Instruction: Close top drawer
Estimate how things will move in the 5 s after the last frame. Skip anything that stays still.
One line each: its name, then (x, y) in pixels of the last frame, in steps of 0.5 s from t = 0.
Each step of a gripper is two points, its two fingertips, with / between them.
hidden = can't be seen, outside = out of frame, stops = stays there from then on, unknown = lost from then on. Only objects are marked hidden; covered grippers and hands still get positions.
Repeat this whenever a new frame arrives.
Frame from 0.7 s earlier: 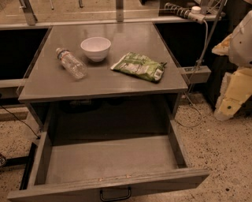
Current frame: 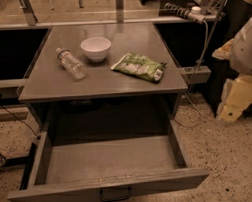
gray drawer with black handle: (109, 152) (109, 152) (109, 152) (109, 152) (109, 152) (109, 151) (109, 151) (109, 150) (109, 150) (109, 149) (109, 140)
robot gripper with yellow fingers: (213, 55)/(220, 123) (205, 90)/(211, 144) (198, 125)/(201, 164) (194, 141)/(196, 165) (190, 158)/(192, 166) (179, 168)/(181, 175) (169, 178)/(170, 184) (162, 185)/(162, 189) (162, 185)/(162, 189) (161, 183)/(161, 196) (159, 164)/(160, 199)

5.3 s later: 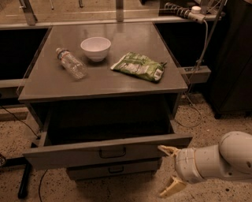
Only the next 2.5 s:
gray drawer with black handle: (109, 131) (108, 127) (108, 125) (108, 124) stops
robot gripper with yellow fingers: (158, 147)/(159, 196) (150, 147)/(150, 165) (150, 138)/(150, 144) (151, 130)/(151, 136) (151, 127)/(150, 139) (151, 126)/(150, 141)

